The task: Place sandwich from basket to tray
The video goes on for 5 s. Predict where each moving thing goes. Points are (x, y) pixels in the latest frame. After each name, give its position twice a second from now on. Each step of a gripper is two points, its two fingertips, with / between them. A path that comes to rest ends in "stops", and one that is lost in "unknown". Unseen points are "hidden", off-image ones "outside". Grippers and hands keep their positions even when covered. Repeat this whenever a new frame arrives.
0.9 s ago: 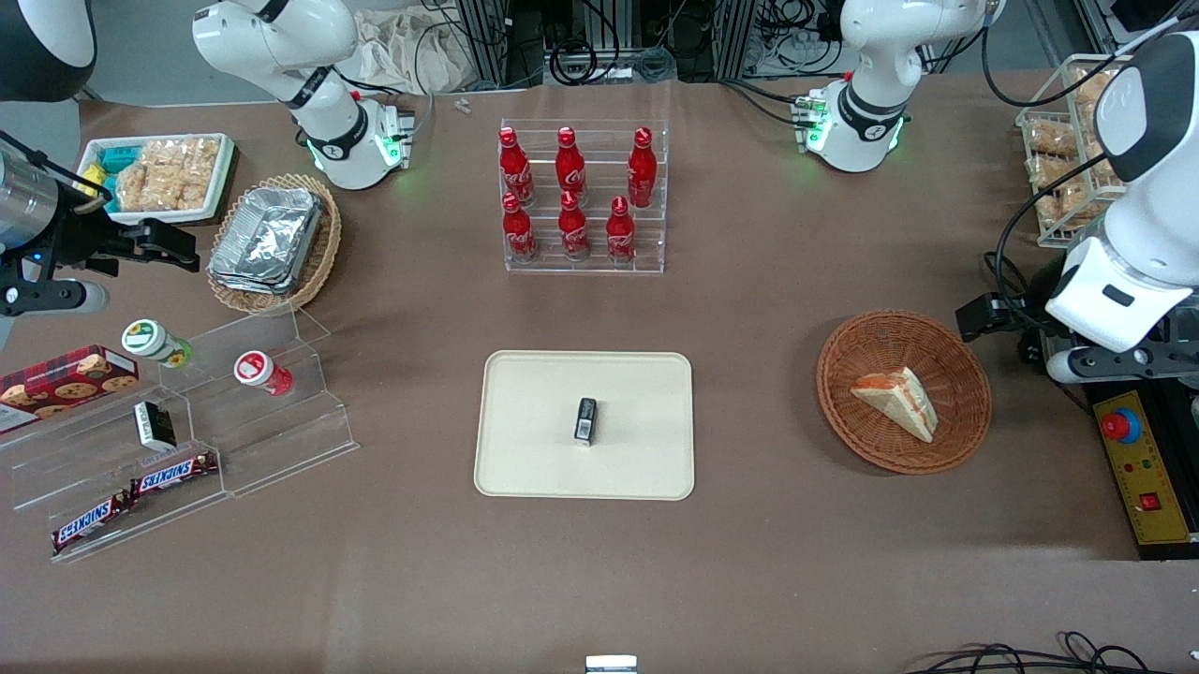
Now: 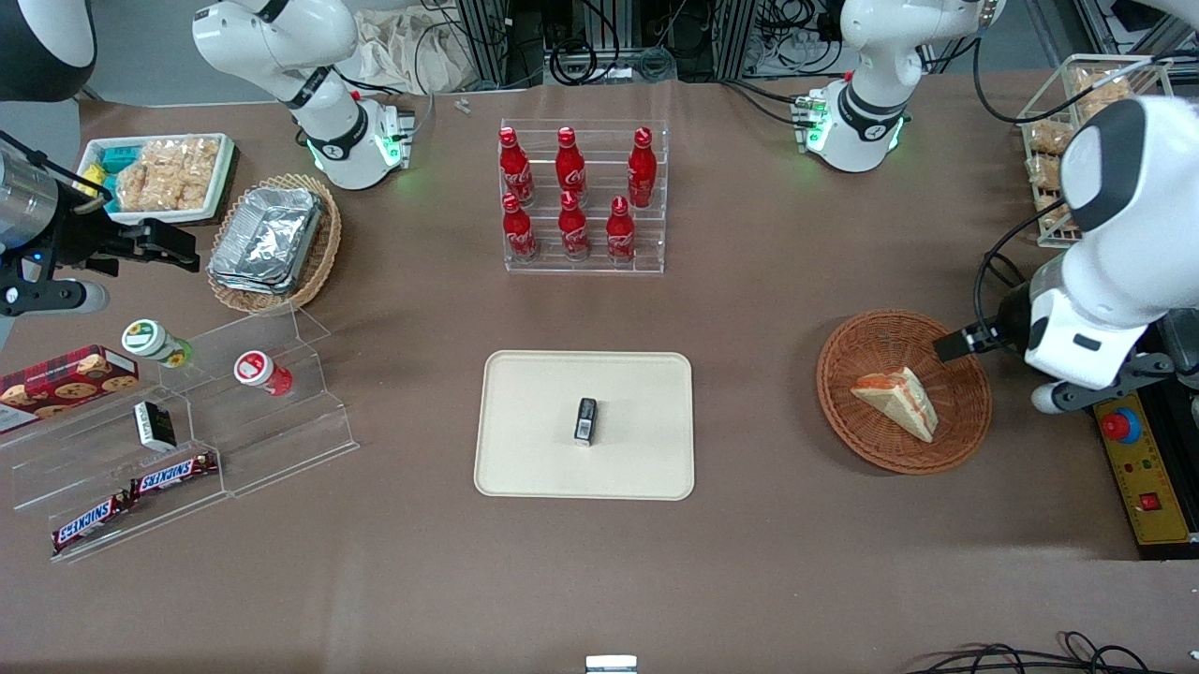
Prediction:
wrapped triangular sandwich: (897, 401) (897, 401) (897, 401) (897, 401) (897, 401) (896, 406) (905, 410) (923, 405) hidden hidden hidden
gripper: (945, 364)/(1008, 342) (926, 409)/(970, 379) (905, 427)/(939, 393) (897, 428)/(925, 390) (889, 426)/(915, 388) (895, 421)/(909, 402) (909, 420)/(918, 407) (958, 403)/(969, 397) (776, 382)/(788, 382) (663, 428)/(674, 429) (651, 434)/(661, 436)

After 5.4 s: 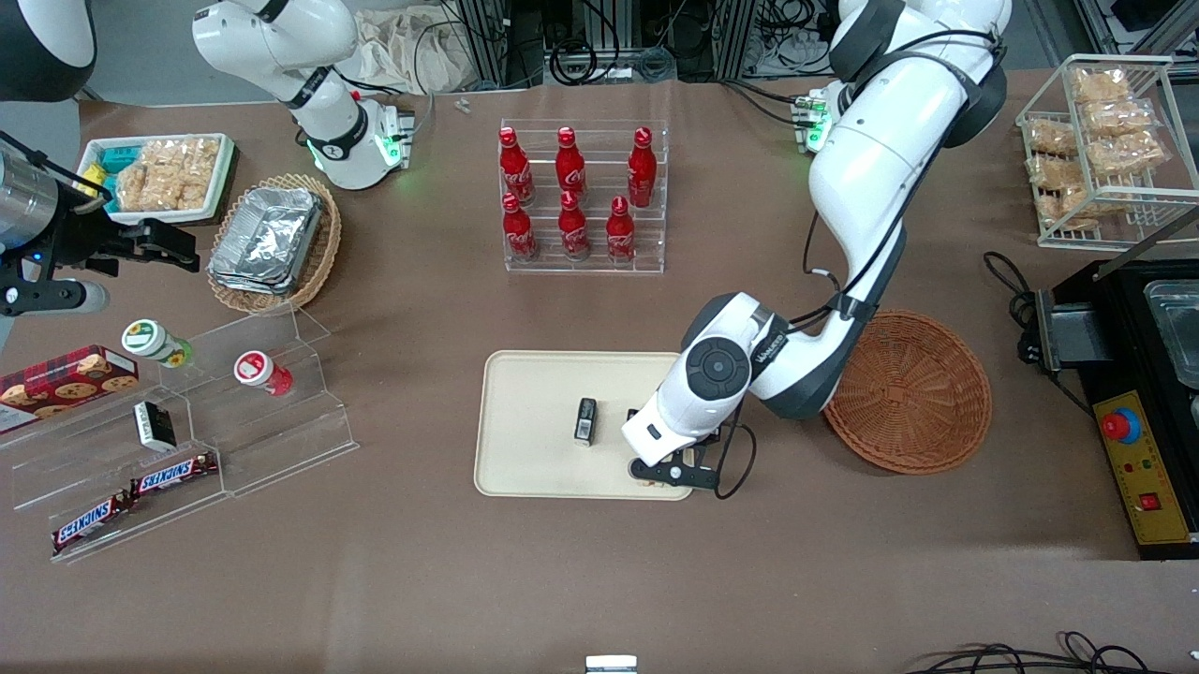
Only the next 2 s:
gripper: (643, 441)/(676, 446) (667, 439)/(726, 440) (767, 385)/(834, 379) (880, 331)/(950, 321) (987, 310)/(1060, 306)

